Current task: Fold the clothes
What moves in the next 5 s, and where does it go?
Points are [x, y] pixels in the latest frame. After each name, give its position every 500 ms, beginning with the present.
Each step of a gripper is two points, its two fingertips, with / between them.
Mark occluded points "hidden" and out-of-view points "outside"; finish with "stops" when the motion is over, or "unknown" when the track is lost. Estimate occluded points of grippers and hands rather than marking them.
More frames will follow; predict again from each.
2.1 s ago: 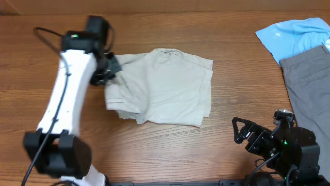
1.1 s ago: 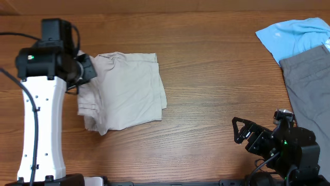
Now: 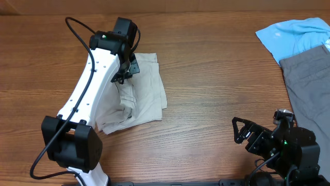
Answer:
beige shorts: [129, 90] [129, 89] [135, 91] [135, 91] [135, 91] [135, 91] [135, 91] [134, 91] [132, 93] [125, 96] [125, 96]
robot's left gripper: [124, 75]/[124, 75] [122, 73]/[131, 70] [126, 75]/[144, 69] [116, 77]/[137, 72] [111, 83]/[124, 79] [111, 85]/[116, 83] [96, 74]/[96, 74] [130, 98]/[130, 98] [121, 117]/[121, 117] [108, 97]/[108, 96] [135, 72]/[135, 72]

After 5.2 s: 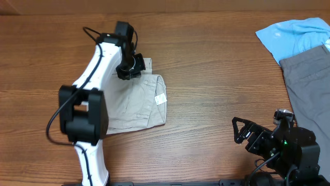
beige shorts: [125, 96] [125, 96] [125, 96] [125, 96] [125, 96] [125, 96] [111, 90] [89, 80] [67, 71] [65, 63] [64, 56]
robot's left gripper: [140, 75]/[140, 75] [138, 67]/[138, 67] [84, 70]/[110, 62] [66, 90]/[87, 78] [80, 105]/[99, 94] [86, 104]/[100, 97] [97, 100]/[97, 100] [90, 82]/[90, 82] [47, 93]/[47, 93] [31, 105]/[31, 105] [57, 88]/[57, 87]

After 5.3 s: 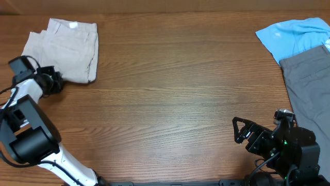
beige shorts: [63, 52] [65, 44] stops
robot's left gripper: [62, 76]/[62, 76] [68, 66]/[68, 66] [66, 64]/[66, 63] [72, 62]/[72, 57] [67, 70]/[70, 58] [63, 72]/[67, 60] [45, 64]/[52, 48] [67, 64]/[83, 51] [104, 106]/[126, 104] [96, 133]/[123, 132] [88, 141]/[118, 140]

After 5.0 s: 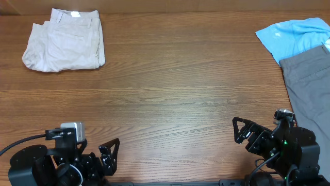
robot's left gripper: [88, 141]/[118, 140] [85, 142]/[116, 140] [83, 148]/[114, 144] [88, 137]/[118, 139] [102, 113]/[127, 118] [94, 113]/[120, 112] [91, 104]/[120, 107] [92, 108]/[120, 111] stops
robot's right gripper: [234, 119]/[256, 128] [234, 119]/[256, 128] [234, 119]/[256, 128] [234, 119]/[256, 128] [234, 119]/[256, 128] [234, 119]/[256, 128] [234, 119]/[256, 128] [234, 119]/[256, 128] [234, 119]/[256, 128] [234, 119]/[256, 128] [242, 123]/[265, 130]

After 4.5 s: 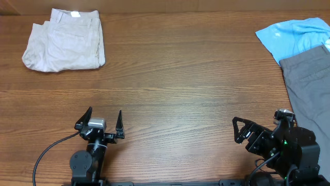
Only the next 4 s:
robot's right gripper: [234, 119]/[256, 128] [242, 123]/[265, 130] [249, 114]/[269, 118] [241, 101]/[260, 104] [239, 103]/[265, 105] [242, 103]/[269, 105] [237, 105]/[266, 104] stops

